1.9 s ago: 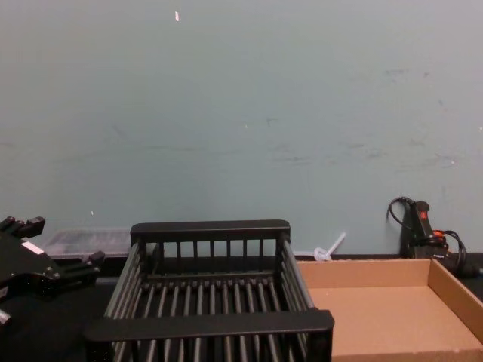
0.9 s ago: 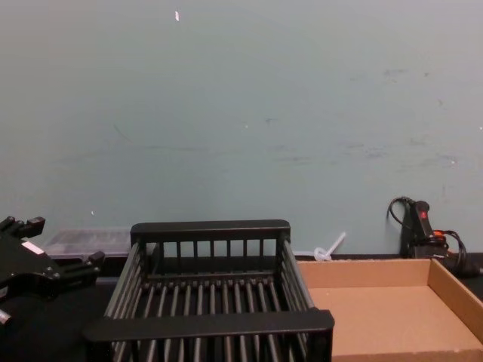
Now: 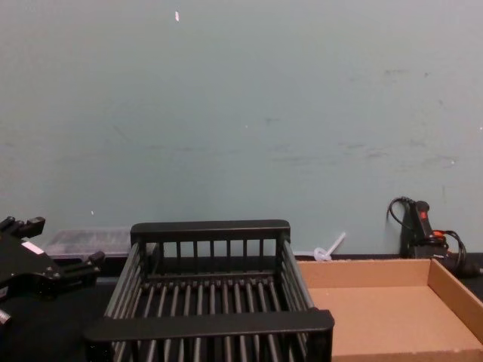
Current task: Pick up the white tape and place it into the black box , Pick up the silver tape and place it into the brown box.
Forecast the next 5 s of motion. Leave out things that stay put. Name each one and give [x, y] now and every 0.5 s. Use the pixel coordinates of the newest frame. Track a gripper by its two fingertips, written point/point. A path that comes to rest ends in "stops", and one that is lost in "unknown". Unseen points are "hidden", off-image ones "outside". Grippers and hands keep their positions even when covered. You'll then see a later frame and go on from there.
white tape roll: hidden hidden hidden hidden [460, 315] [408, 278] [336, 262] [270, 260] [253, 259] [254, 316] [255, 332]
right gripper: outside outside outside outside [478, 291]/[481, 282] [425, 256]/[432, 249] [352, 239]/[360, 231] [287, 237]/[295, 229] [269, 236]/[277, 228] [262, 237]/[280, 225] [253, 246]/[291, 220]

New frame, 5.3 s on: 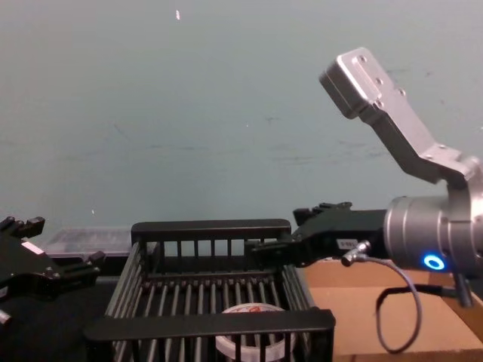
right gripper: [248, 252]/[297, 216] [315, 246]/[363, 210] [375, 327]/[420, 277] outside outside outside outside outside outside outside outside

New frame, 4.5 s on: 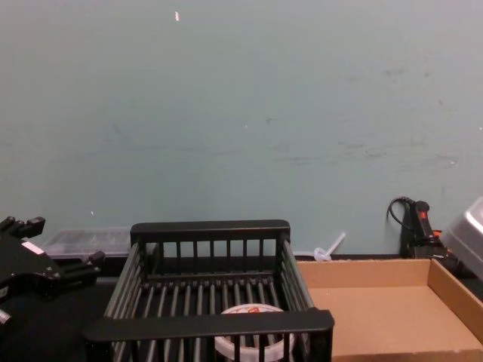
silver tape roll: hidden hidden hidden hidden hidden hidden hidden [398, 360] [413, 327] [424, 302] [424, 299]
right gripper: outside outside outside outside outside outside outside [401, 340]/[412, 328] [417, 307]/[429, 297] [428, 282]/[440, 274] [429, 279]/[441, 270]

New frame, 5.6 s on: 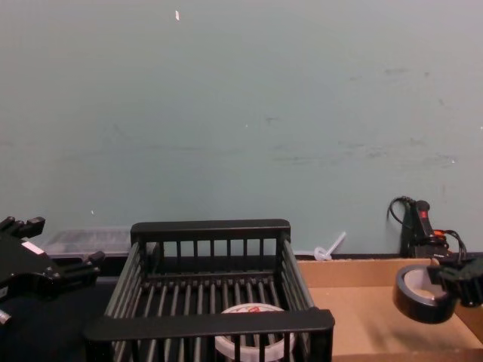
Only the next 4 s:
silver tape roll: [425, 294] [425, 294] [427, 326] [428, 334] stops
right gripper: [430, 275]/[442, 266] [430, 275]/[442, 266] [427, 276]/[444, 264] [426, 272]/[457, 252] [426, 267]/[472, 238] [437, 274]/[481, 239] [455, 291]/[481, 255] stops

